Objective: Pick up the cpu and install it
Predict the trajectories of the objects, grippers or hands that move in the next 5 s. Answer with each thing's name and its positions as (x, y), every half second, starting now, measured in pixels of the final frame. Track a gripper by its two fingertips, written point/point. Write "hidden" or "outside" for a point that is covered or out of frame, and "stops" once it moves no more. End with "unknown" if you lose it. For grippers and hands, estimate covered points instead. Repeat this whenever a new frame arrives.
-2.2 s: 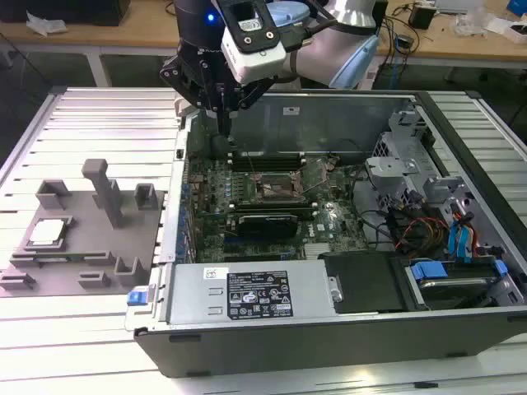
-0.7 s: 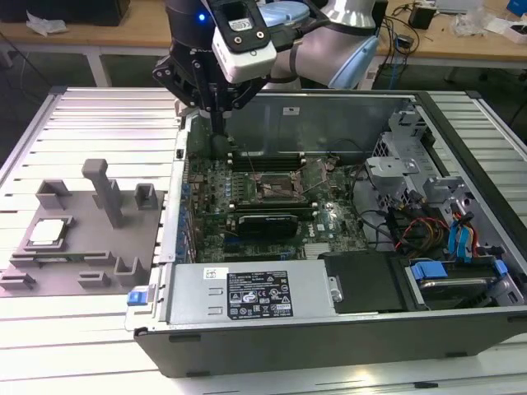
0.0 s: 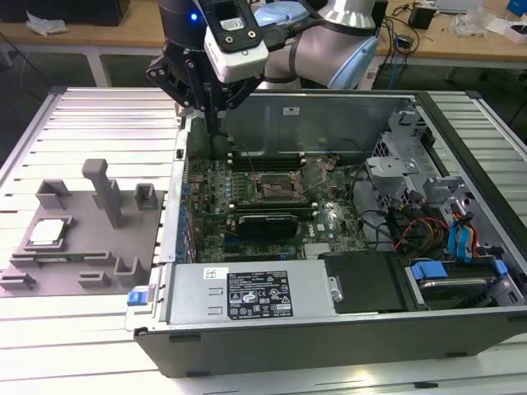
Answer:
gripper: (213, 133)/(212, 133) (205, 133)/(204, 133) (198, 133)/(198, 133) (194, 133)/(194, 133) (184, 133)/(183, 133) (170, 133)/(170, 133) (156, 132)/(155, 132) (148, 131)/(147, 131) (133, 130)/(132, 130) (116, 130)/(116, 130) (99, 128)/(99, 128)

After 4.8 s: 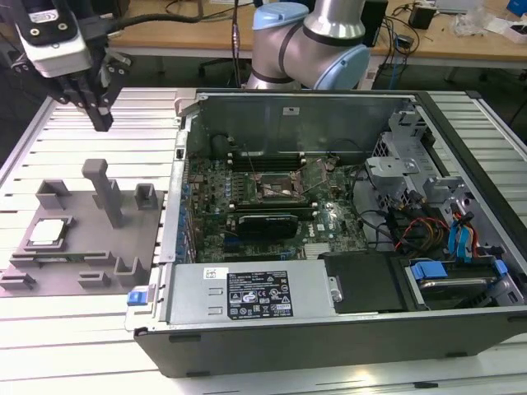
gripper: (106, 129)/(106, 129) (92, 126)/(92, 126) (87, 125)/(87, 125) (82, 125)/(81, 125) (62, 129)/(62, 129) (56, 138)/(56, 138) (57, 144)/(57, 144) (57, 146)/(56, 146) (58, 151)/(58, 151) (59, 153)/(59, 153) (63, 161)/(63, 161)

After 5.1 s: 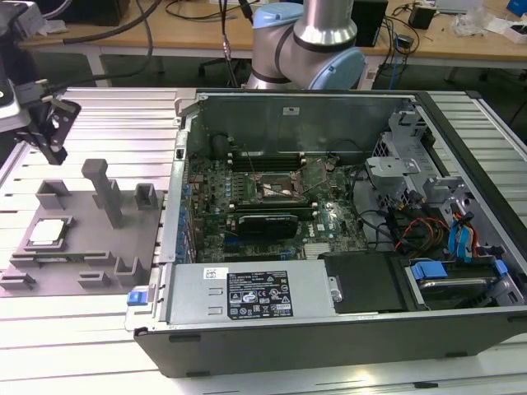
gripper: (60, 163)/(60, 163) (53, 166)/(52, 166) (53, 166)/(52, 166) (53, 166)/(52, 166) (51, 167)/(50, 167) (40, 170)/(40, 170) (35, 175)/(34, 175) (31, 179)/(30, 179) (31, 187)/(31, 187) (30, 209)/(30, 209) (31, 213)/(30, 213)

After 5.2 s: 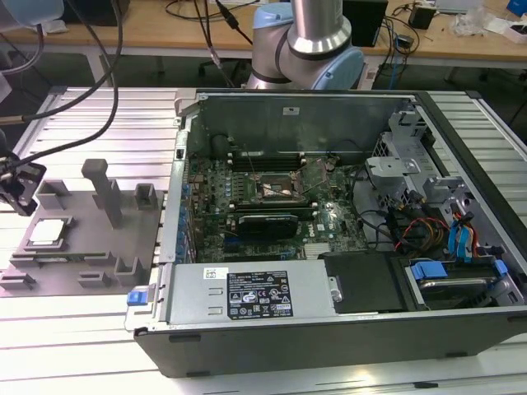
gripper: (31, 213)/(31, 213) (43, 215)/(42, 215) (48, 219)/(48, 219) (51, 225)/(51, 225) (47, 226)/(47, 226) (48, 229)/(48, 229) (55, 229)/(41, 229) (62, 229)/(34, 228) stops

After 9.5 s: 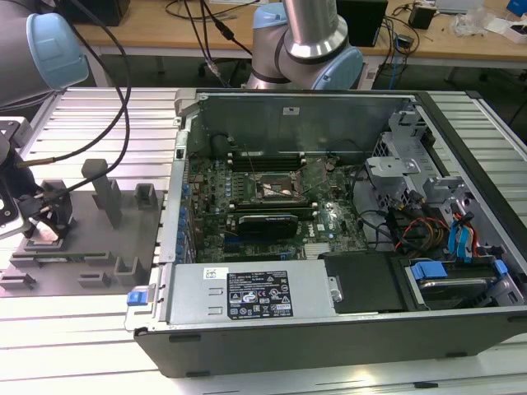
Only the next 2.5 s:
silver square CPU: (47, 230) (46, 229) (45, 228) (44, 226) (41, 223) (39, 220)
gripper: (63, 235)/(36, 235) (63, 234)/(35, 234) (62, 233)/(34, 233) (61, 231)/(33, 231) (58, 227)/(30, 228) (56, 224)/(27, 224)

